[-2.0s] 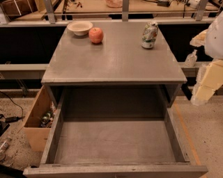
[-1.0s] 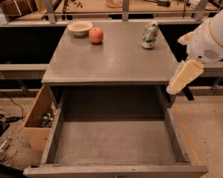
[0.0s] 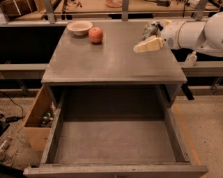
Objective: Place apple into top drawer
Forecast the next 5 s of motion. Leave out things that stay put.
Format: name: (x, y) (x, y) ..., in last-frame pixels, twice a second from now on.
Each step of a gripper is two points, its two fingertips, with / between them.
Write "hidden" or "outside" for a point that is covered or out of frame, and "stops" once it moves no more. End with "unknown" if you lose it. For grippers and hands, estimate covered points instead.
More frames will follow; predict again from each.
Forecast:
robot gripper with yellow fingers: (135, 49)/(161, 22) (132, 47)/(158, 20) (123, 45)/(147, 20) (110, 44)/(133, 20) (100, 41)/(122, 19) (95, 40)/(118, 21) (90, 42)/(115, 26) (88, 42)/(114, 28) (86, 42)/(113, 27) (86, 41)/(109, 28) (87, 38)/(101, 31)

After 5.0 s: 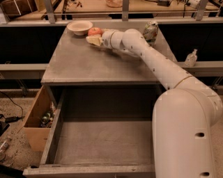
red apple: (95, 35) (94, 35) (93, 35) (95, 33) (101, 29) (106, 34) (109, 48) (122, 66) (139, 82) (144, 95) (140, 103)
robot gripper with yellow fingers: (87, 38)/(101, 31) (87, 38)/(97, 31) (87, 38)/(97, 31) (89, 35)/(100, 28) (94, 32)/(106, 24) (99, 38)/(112, 29) (103, 53)/(116, 43) (115, 72)/(129, 60) (131, 89)/(147, 76) (137, 103)/(152, 89) (134, 110)/(148, 97)

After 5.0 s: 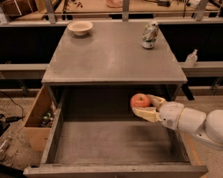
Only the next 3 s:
red apple: (140, 103) (134, 105) (127, 113) (121, 120) (113, 125) stops
robot gripper with yellow fingers: (134, 110)/(148, 97) (128, 112)/(141, 98) (122, 121)/(134, 105) (116, 128)/(126, 112) (109, 134)/(117, 116) stops

